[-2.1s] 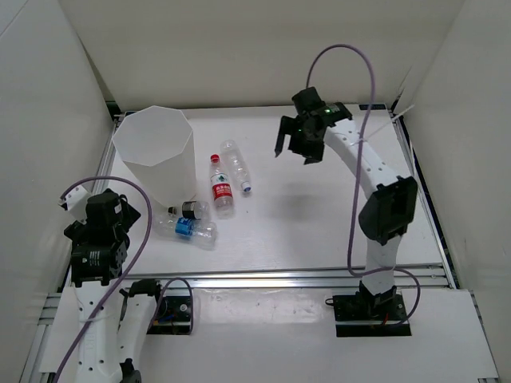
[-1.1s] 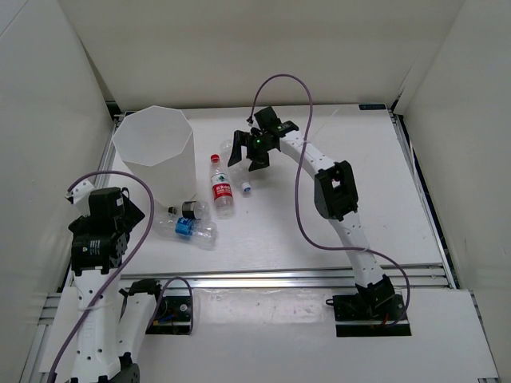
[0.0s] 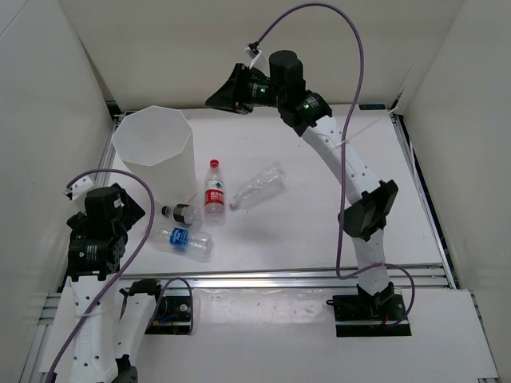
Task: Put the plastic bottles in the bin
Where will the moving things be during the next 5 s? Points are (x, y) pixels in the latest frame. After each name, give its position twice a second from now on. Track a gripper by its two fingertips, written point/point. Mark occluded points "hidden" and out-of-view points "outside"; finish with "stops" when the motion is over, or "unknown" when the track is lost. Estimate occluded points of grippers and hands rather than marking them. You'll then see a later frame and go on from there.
clear unlabeled plastic bottle: (259, 186) (273, 200) (275, 208) (274, 208) (273, 207) (266, 186) (237, 132) (186, 111) (189, 110) (184, 113) (166, 117)
white octagonal bin: (157, 155) (157, 155) (157, 155) (157, 155) (157, 155) (157, 155) (154, 154) (145, 151) (147, 149) stops
robot's left gripper: (104, 228)/(130, 207) (109, 228)/(135, 208) (111, 232)/(135, 211) (110, 237)/(134, 214) (110, 239)/(134, 216) (110, 240)/(134, 218) (110, 235)/(135, 212) (113, 220)/(141, 202) (115, 224)/(143, 206) (112, 223)/(140, 205) (108, 224)/(136, 205)
robot's right gripper: (207, 102)/(214, 105) (270, 158)/(291, 172) (267, 173)/(289, 190) (274, 191)/(291, 213) (274, 198)/(288, 217) (278, 189)/(288, 201) (228, 103)/(238, 114) (182, 89)/(198, 90) (189, 93)/(207, 92) (183, 83)/(202, 81) (155, 118)/(181, 112)

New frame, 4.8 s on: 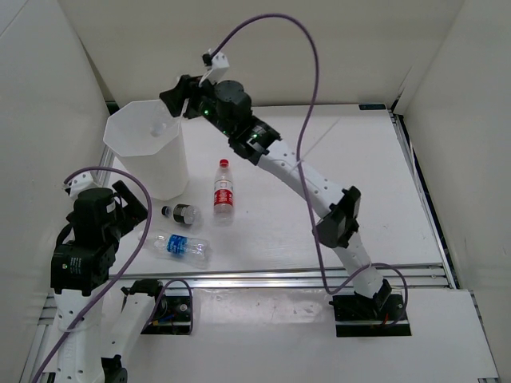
red-label plastic bottle: (224, 193) (224, 193) (224, 193) (224, 193) (224, 186) (205, 93) (174, 90) (160, 123) (153, 129) stops
blue-label plastic bottle: (179, 245) (179, 245) (179, 245) (179, 245) (179, 245) (179, 245) (179, 245) (179, 245) (179, 245) (179, 245) (172, 233)
robot's left gripper: (111, 223)/(139, 204) (105, 224)/(133, 204) (110, 231)/(133, 207) (109, 234)/(130, 208) (108, 238)/(129, 212) (116, 230)/(140, 207) (126, 233)/(152, 214) (127, 234)/(153, 215) (155, 241)/(170, 216) (169, 251)/(177, 225) (172, 251)/(177, 237)
robot's right gripper: (162, 94)/(180, 91) (196, 97)/(225, 98) (231, 168)/(254, 173) (217, 180)/(238, 185) (218, 184)/(228, 188) (195, 73)/(205, 75) (163, 86)/(173, 85) (157, 99)/(177, 94) (222, 57)/(249, 60) (254, 74)/(280, 80) (267, 75)/(293, 82)

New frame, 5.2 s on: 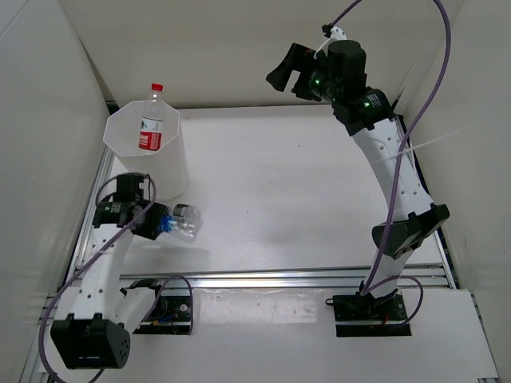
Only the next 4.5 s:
red-label plastic bottle: (152, 126) (152, 126) (155, 129) (162, 134) (162, 134) (162, 134) (162, 134) (162, 134) (163, 139) (164, 147)
blue-label plastic bottle: (166, 223) (139, 158) (131, 127) (140, 125) (141, 125) (141, 125) (141, 125) (141, 125) (142, 127) (144, 128)
small black-label plastic bottle: (181, 214) (181, 214) (181, 214) (181, 214) (181, 214) (180, 215) (169, 200) (146, 149) (142, 135) (148, 156)
robot's left gripper: (160, 230)/(165, 215) (116, 160)/(124, 144) (96, 125)/(117, 104) (105, 143)/(124, 117) (167, 227)/(172, 201) (177, 231)/(180, 205) (177, 219)/(180, 204) (133, 142)/(137, 125) (135, 144)/(145, 116) (101, 184)/(119, 159)
robot's right gripper: (268, 77)/(294, 84) (269, 81)/(295, 88) (278, 83)/(303, 89) (287, 83)/(312, 91) (285, 92)/(309, 100) (292, 95)/(315, 104) (296, 93)/(319, 103) (296, 94)/(319, 104) (301, 81)/(324, 92) (320, 109)/(339, 126)

